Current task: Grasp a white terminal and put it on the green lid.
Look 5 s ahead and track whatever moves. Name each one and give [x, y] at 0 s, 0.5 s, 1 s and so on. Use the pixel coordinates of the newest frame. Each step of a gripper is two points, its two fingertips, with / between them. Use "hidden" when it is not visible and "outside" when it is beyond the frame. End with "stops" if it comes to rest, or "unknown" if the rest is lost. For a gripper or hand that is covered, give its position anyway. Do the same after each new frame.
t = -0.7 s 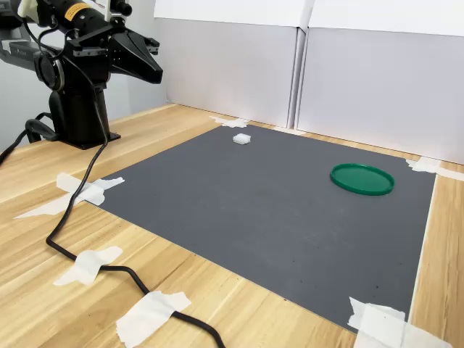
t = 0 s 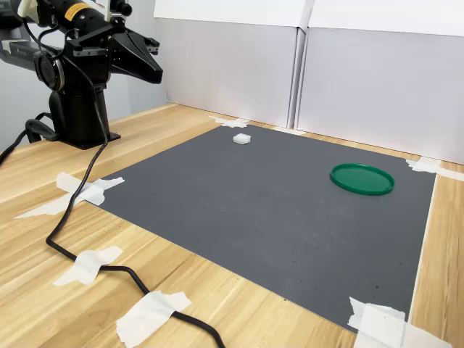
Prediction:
black robot gripper: [158, 78]/[161, 76] [159, 71]/[162, 70] [161, 65]/[164, 63] [162, 58]/[165, 57] [155, 71]/[170, 67] [148, 85]/[174, 77] [152, 97]/[184, 86] [198, 105]/[217, 95] [228, 125]/[241, 114] [236, 140]/[249, 129] [238, 144]/[250, 134]

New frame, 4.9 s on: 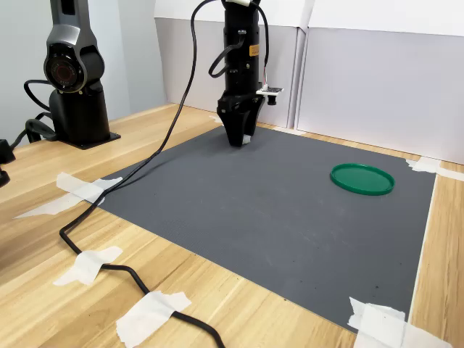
white terminal block: [241, 138] hidden hidden hidden hidden [363, 165] [367, 166] [362, 168] [358, 170] stops
black robot gripper: [236, 145]/[248, 135] [247, 139]/[258, 130] [259, 133]/[267, 125] [283, 131]/[289, 125] [340, 154]/[344, 147] [360, 172]/[363, 163] [366, 172]/[368, 162] [365, 170]/[367, 159] [364, 169]/[366, 155] [301, 138]/[304, 128] [238, 107]/[241, 101]

